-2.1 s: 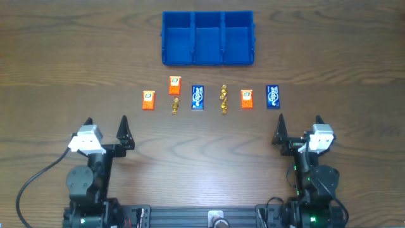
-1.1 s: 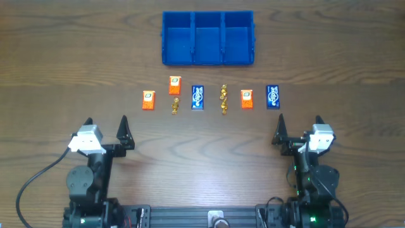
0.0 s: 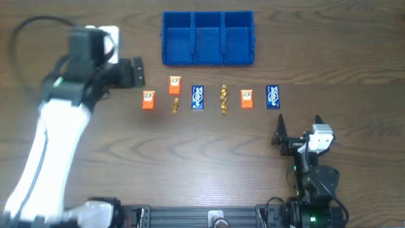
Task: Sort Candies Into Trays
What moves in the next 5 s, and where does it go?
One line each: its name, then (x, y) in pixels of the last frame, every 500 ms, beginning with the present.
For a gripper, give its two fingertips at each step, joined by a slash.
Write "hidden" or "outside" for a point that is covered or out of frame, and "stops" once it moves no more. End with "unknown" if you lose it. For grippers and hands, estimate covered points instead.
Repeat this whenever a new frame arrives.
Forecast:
orange Tic Tac box: (148, 100) (148, 100) (148, 100) (148, 100) (148, 100) hidden hidden (176, 30) hidden hidden (177, 49)
robot's left gripper: (111, 58)/(146, 60) (138, 86)/(165, 87) (142, 94)/(168, 96) (145, 95)/(164, 95) (149, 94)/(159, 94) (156, 50)/(166, 49) (172, 19)/(182, 18) (174, 19)/(185, 19) (164, 23)/(195, 23) (165, 80)/(192, 81) (171, 84)/(194, 84)

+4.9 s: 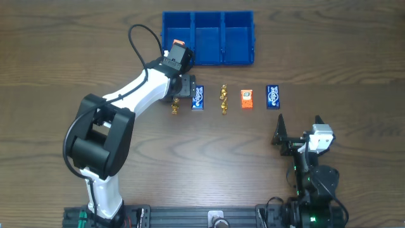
robot's left gripper: (170, 84)/(194, 85) (176, 83)/(185, 83) (179, 64)/(189, 64) (174, 20)/(184, 19) (171, 28)/(187, 27) (226, 55)/(255, 59) (244, 91)/(270, 93) (239, 91)/(262, 93) (247, 94)/(256, 95) (239, 47)/(249, 48) (171, 20)/(182, 19)

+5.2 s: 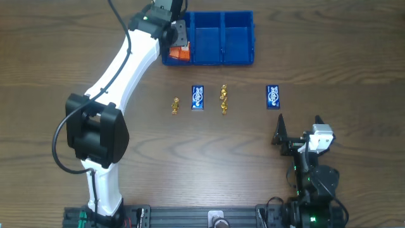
robot's left gripper: (174, 30)/(184, 29) (176, 31)/(186, 31) (167, 29)/(195, 29) (74, 18)/(119, 15) (85, 104)/(122, 106) (98, 113)/(132, 117) stops
robot's right gripper: (282, 115)/(316, 116) (282, 115)/(316, 116) (282, 115)/(316, 116) (282, 115)/(316, 116) (282, 115)/(316, 116) (282, 115)/(316, 116) (282, 115)/(316, 116) (280, 115)/(313, 116) (281, 75)/(314, 77) (262, 93)/(291, 93) (261, 97)/(285, 96)

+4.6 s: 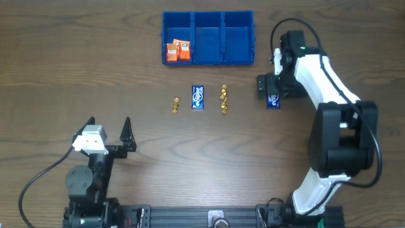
blue Eclipse mint tin: (273, 97) (273, 97) (272, 97) (271, 98) hidden hidden hidden (211, 47) hidden hidden hidden
robot's right gripper: (261, 94)/(289, 93) (262, 96)/(285, 95) (268, 98)/(279, 97) (264, 55)/(272, 55) (212, 21)/(221, 21) (208, 29)/(216, 28) (203, 28)/(212, 28) (198, 38)/(228, 35) (189, 90)/(217, 89) (182, 101)/(210, 99) (193, 100)/(205, 99)

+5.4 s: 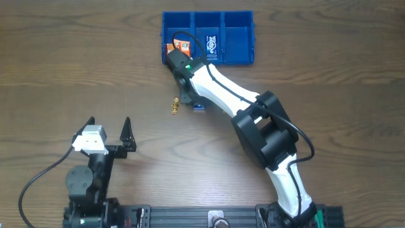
blue Eclipse mint tin: (199, 99) hidden hidden (211, 42) stops
robot's right gripper: (197, 100)/(205, 100) (203, 6)/(213, 6) (207, 27)/(215, 26) (196, 29)/(225, 26) (179, 62)/(210, 55) (166, 111)/(193, 107) (166, 106)/(192, 106) (174, 105)/(185, 105) (174, 106)/(182, 106) (183, 101)/(186, 101) (239, 17)/(243, 17)

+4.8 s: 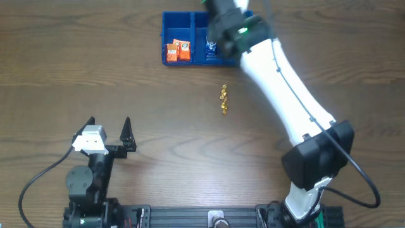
robot's right gripper: (225, 25)/(229, 26) (237, 24)/(241, 24) (232, 9)/(247, 10) (226, 26)/(256, 26) (210, 96)/(240, 94) (211, 107)/(239, 107) (221, 107)/(232, 107) (228, 106)/(232, 106) (244, 25)/(249, 25) (232, 32)/(250, 32) (217, 57)/(247, 56)

